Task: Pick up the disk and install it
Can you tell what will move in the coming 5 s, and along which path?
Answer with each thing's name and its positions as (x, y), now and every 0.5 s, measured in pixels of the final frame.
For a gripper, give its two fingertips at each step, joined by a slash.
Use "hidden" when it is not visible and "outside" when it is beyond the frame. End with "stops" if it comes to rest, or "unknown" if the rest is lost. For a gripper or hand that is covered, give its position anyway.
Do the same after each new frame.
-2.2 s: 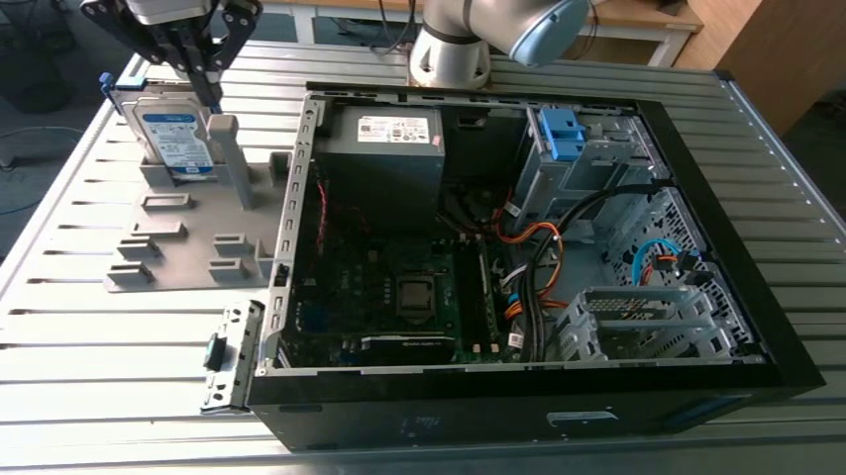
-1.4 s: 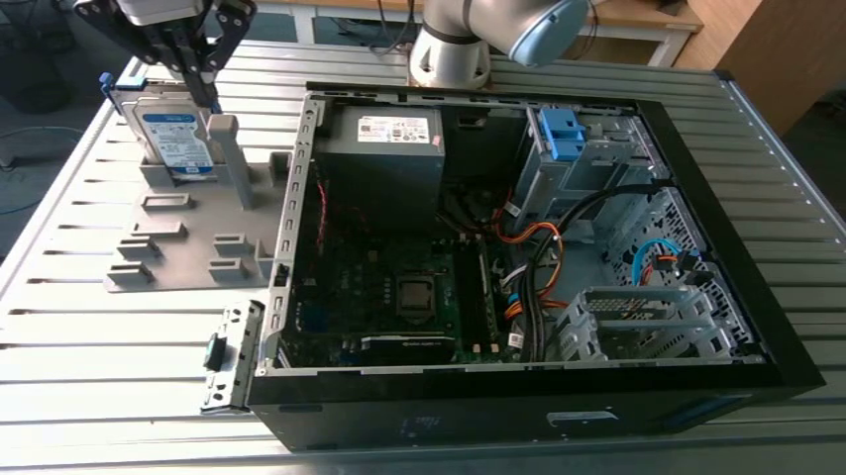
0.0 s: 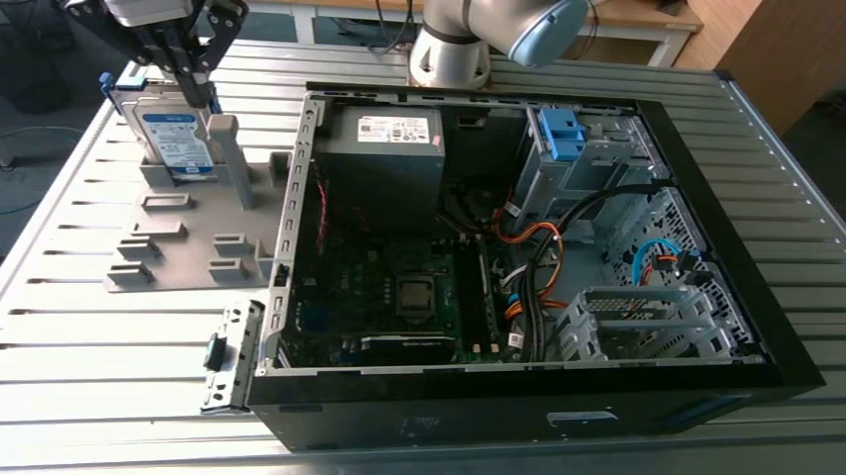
gripper: (203, 101)/(202, 101) (201, 101)/(200, 101) (199, 102)/(198, 102) (196, 102)/(196, 102) (194, 102)/(194, 102) (191, 103)/(190, 103) (188, 103)/(187, 103) (185, 103)/(184, 103) (182, 103)/(182, 103) stops

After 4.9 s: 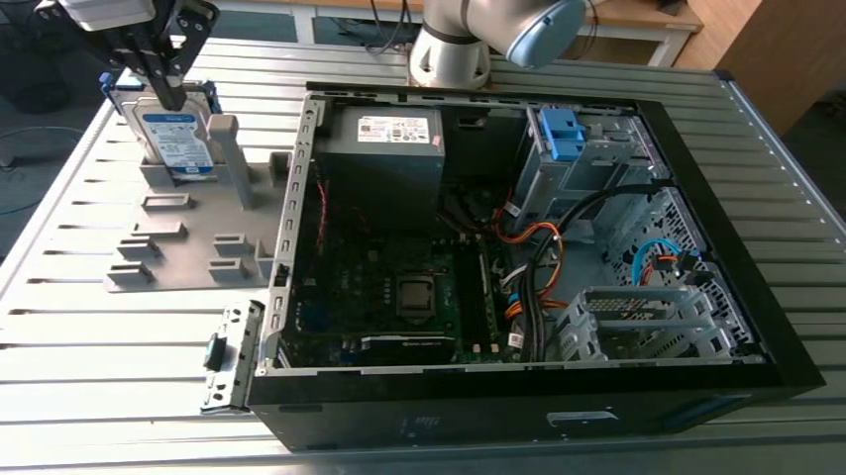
gripper: (178, 104)/(178, 104) (176, 104)/(175, 104) (173, 104)/(172, 104) (171, 105)/(170, 105) (168, 105)/(167, 105) (165, 105)/(164, 105) (162, 105)/(161, 105) (159, 105)/(158, 105) (155, 106)/(154, 106) (152, 106)/(151, 106) (148, 106)/(148, 106)

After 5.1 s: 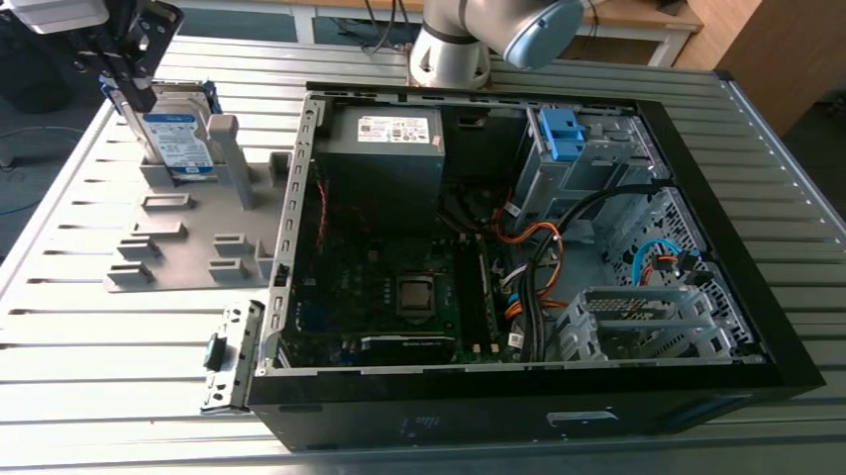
gripper: (148, 106)/(147, 106) (144, 106)/(143, 106) (141, 106)/(140, 106) (137, 106)/(136, 106) (134, 107)/(133, 106) (131, 107)/(130, 107) (128, 107)/(127, 107) (124, 107)/(124, 107) stops

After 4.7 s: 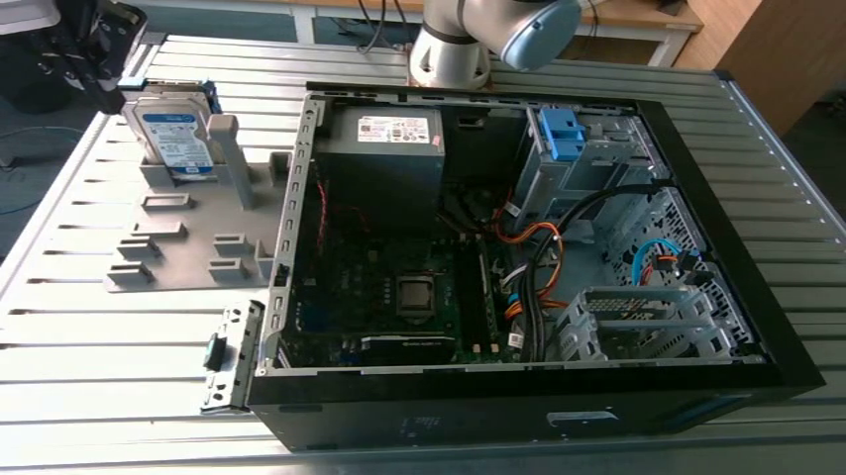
gripper: (116, 108)/(115, 108) (121, 107)/(120, 107) (129, 98)/(129, 98) stops

